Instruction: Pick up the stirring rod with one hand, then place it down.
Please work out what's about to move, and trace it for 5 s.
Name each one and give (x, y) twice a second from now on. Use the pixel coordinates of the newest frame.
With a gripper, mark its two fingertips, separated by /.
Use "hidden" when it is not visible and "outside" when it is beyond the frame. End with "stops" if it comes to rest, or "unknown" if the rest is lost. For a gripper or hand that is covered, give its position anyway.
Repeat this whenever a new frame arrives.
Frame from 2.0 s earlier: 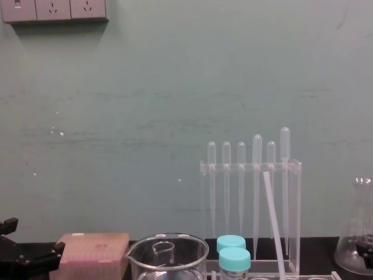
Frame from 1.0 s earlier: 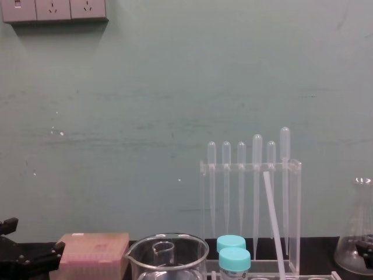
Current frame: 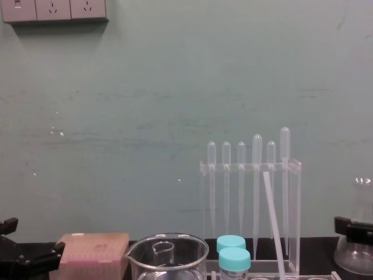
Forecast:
white stirring rod: (278, 250) (278, 250) (278, 250) (278, 250) (278, 247) (278, 234) (279, 220) (282, 170) (295, 110) (300, 105) (301, 109)
right gripper: (337, 225)/(371, 211) (284, 215)/(314, 204) (242, 216)/(273, 200) (239, 215)/(266, 199) (243, 209)/(263, 197) (250, 193)/(264, 184) (256, 176)/(265, 171) (267, 125)/(272, 122) (282, 65)/(287, 64) (286, 59)/(291, 58) (286, 63)/(291, 62)

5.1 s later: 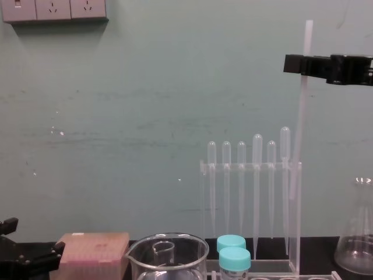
white stirring rod: (301, 110) (300, 115) (300, 119) (299, 129) (301, 166) (297, 196) (290, 212) (287, 226) (286, 240) (283, 249) (276, 251)
right gripper: (286, 64)/(291, 63) (286, 68)/(290, 68) (285, 72)/(290, 71) (284, 82)/(289, 81) (284, 120)/(289, 118) (280, 151)/(286, 148) (273, 167)/(279, 164) (270, 182)/(275, 179) (268, 196)/(274, 193) (264, 205)/(274, 200) (257, 207)/(277, 198)

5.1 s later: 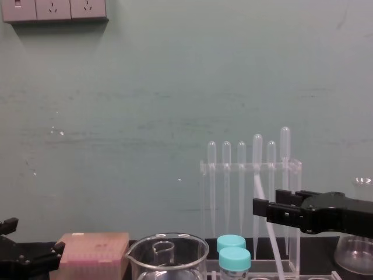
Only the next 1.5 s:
right gripper: (255, 207)/(278, 197) (265, 209)/(299, 197) (338, 230)/(356, 215) (368, 252)/(372, 231)

